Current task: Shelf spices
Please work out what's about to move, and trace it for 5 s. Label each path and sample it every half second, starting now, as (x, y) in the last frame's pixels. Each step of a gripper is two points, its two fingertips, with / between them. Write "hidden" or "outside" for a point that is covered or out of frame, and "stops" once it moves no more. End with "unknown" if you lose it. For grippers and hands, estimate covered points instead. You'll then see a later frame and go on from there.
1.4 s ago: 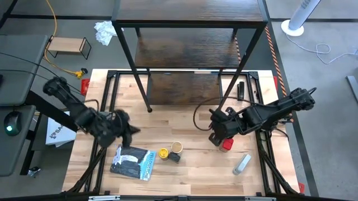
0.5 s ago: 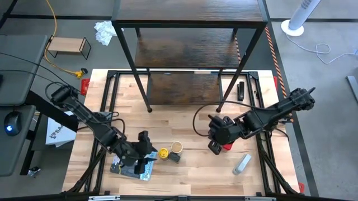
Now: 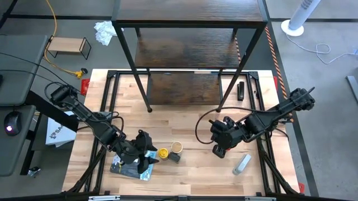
robot's left gripper: (157, 150)/(159, 161) (157, 148)/(160, 158) (157, 147)/(160, 157) (160, 148)/(161, 159) (161, 149)/(160, 160) (161, 147)/(160, 159) (161, 147)/(161, 158) (161, 144)/(160, 157) (159, 138)/(159, 147) (159, 139)/(159, 139) (159, 138)/(159, 138)
robot's right gripper: (211, 139)/(211, 139) (211, 135)/(211, 135) (210, 134)/(210, 134) (206, 141)/(206, 141) (202, 146)/(202, 146) (201, 147)/(201, 147) (199, 147)/(199, 146) (184, 155)/(187, 145) (171, 153)/(172, 146) (169, 143)/(169, 143) (172, 145)/(172, 145)

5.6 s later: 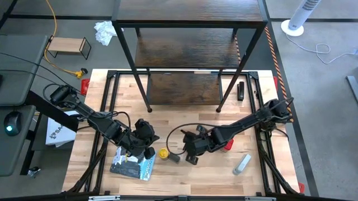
spice jar with cream lid: hidden (195, 146) hidden hidden hidden hidden hidden hidden hidden (190, 93) (190, 93)
robot's left gripper: (159, 137)/(159, 137) (159, 138)/(159, 139) (159, 137)/(160, 140) (158, 134)/(161, 141) (158, 133)/(161, 142) (158, 134)/(161, 143) (161, 131)/(163, 140) stops
robot's right gripper: (189, 145)/(189, 145) (196, 147)/(196, 146) (191, 158)/(193, 145) (192, 150)/(196, 136) (192, 155)/(195, 141) (192, 153)/(196, 142) (188, 122)/(193, 112) (186, 94)/(194, 87) (184, 92)/(192, 86) (183, 91)/(193, 82) (183, 95)/(189, 86)

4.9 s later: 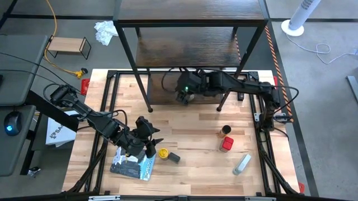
spice jar with cream lid: (190, 93) (190, 92) (190, 92) (191, 91) (180, 92) (171, 93) (171, 93) (171, 93) (166, 91) stops
robot's left gripper: (160, 130)/(163, 139) (160, 128)/(164, 137) (159, 142)/(162, 151) (136, 125)/(138, 134) (134, 122)/(136, 131) (134, 121)/(136, 130) stops
robot's right gripper: (180, 92)/(187, 82) (202, 99)/(202, 99) (203, 94)/(203, 94) (198, 90)/(198, 90) (182, 93)/(182, 93) (182, 91)/(182, 91) (181, 101)/(181, 101) (176, 98)/(176, 98) (168, 92)/(168, 92) (174, 92)/(174, 92) (168, 93)/(168, 93)

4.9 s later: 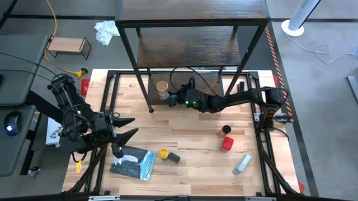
robot's left gripper: (135, 119)/(138, 128) (139, 123)/(142, 133) (158, 135)/(159, 144) (158, 142)/(159, 151) (153, 170)/(153, 180) (158, 162)/(153, 174) (165, 145)/(161, 158) (166, 147)/(162, 160) (166, 149)/(162, 162) (167, 148)/(165, 156) (163, 128)/(165, 138)
robot's right gripper: (168, 92)/(168, 92) (177, 110)/(177, 110) (207, 142)/(207, 142) (205, 157)/(207, 146) (206, 158)/(207, 145) (202, 153)/(204, 141) (202, 153)/(205, 141) (202, 152)/(204, 140) (202, 152)/(204, 140) (201, 150)/(204, 138) (191, 140)/(195, 129)

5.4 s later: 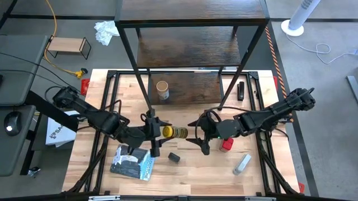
spice jar with yellow lid: (175, 132) (183, 130) (185, 129) (188, 127) (183, 117) (173, 100) (177, 88) (176, 91) (176, 93) (177, 98) (183, 112)
robot's left gripper: (172, 125)/(174, 136) (181, 123)/(183, 133) (183, 120)/(185, 131) (183, 119)/(185, 133) (153, 108)/(157, 123) (136, 119)/(139, 133) (134, 126)/(136, 140) (134, 128)/(135, 142) (134, 127)/(136, 141) (134, 125)/(136, 139) (135, 124)/(139, 137)
robot's right gripper: (186, 139)/(188, 126) (187, 138)/(188, 125) (186, 135)/(187, 122) (186, 132)/(187, 123) (186, 130)/(188, 123) (171, 96)/(177, 94) (174, 91)/(180, 90) (170, 95)/(177, 92) (171, 100)/(178, 97) (176, 103)/(181, 100) (185, 119)/(190, 113)

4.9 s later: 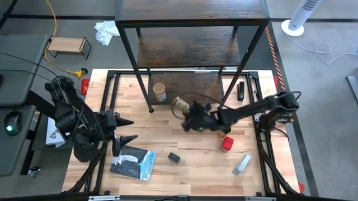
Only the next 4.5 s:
spice jar with yellow lid: (182, 106) (185, 135) (185, 142) (178, 139) (170, 136) (166, 131) (176, 118) hidden hidden (149, 119)
robot's left gripper: (134, 122)/(138, 136) (158, 136)/(160, 153) (175, 131)/(176, 148) (181, 135)/(181, 151) (176, 136)/(176, 148) (165, 124)/(164, 133) (178, 113)/(176, 123) (172, 98)/(172, 107) (160, 120)/(161, 129) (128, 116)/(134, 121)
robot's right gripper: (183, 113)/(188, 108) (188, 142)/(190, 133) (189, 149)/(189, 140) (189, 152)/(189, 142) (189, 153)/(188, 139) (188, 139)/(190, 124) (185, 130)/(188, 115) (187, 123)/(193, 110) (192, 123)/(199, 110) (193, 125)/(200, 112)

